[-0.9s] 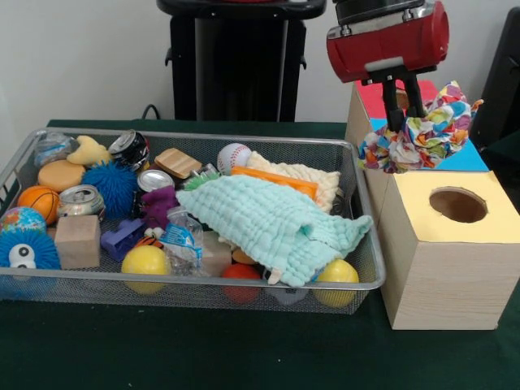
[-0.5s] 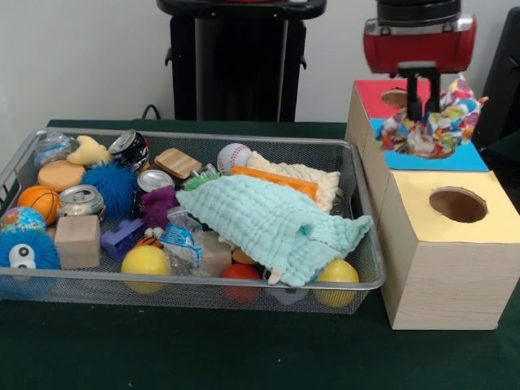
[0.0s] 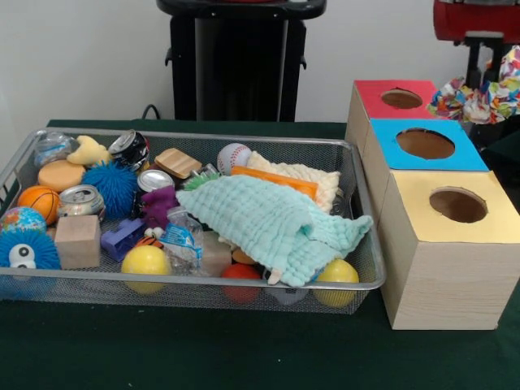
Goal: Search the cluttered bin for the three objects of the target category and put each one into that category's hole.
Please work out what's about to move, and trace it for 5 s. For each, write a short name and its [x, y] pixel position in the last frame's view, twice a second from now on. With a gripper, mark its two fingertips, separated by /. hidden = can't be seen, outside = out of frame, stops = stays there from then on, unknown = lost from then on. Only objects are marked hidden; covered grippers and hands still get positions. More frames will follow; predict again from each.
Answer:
crumpled colorful paper: [483, 96] [484, 113] [473, 138] [466, 182] [470, 196] [472, 197] [469, 200] [462, 209] [458, 218] [457, 224] [457, 224]
gripper: [470, 99]/[470, 99] [478, 113]/[478, 113] [456, 138]/[456, 138] [447, 183]/[447, 183] [457, 211]/[457, 211] [456, 210]/[456, 210] [454, 210]/[454, 210] [448, 225]/[448, 225] [427, 244]/[427, 244] stops

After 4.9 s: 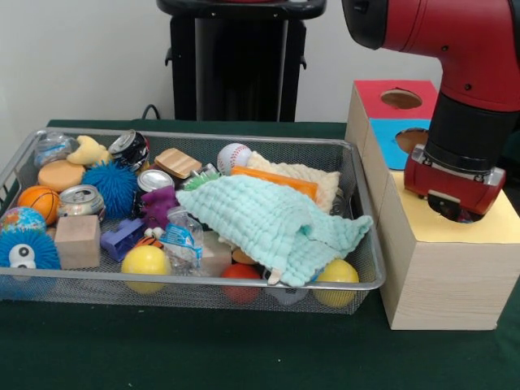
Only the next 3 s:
wooden sorting box with three holes: [433, 205] [431, 205] [430, 204] [434, 191] [434, 194] [432, 205] [432, 205]
gripper: [425, 246]/[425, 246] [444, 253]/[417, 244] [443, 253]/[417, 244] [451, 225]/[425, 216] [467, 185]/[441, 177] [485, 150]/[485, 150] [484, 144]/[484, 144]

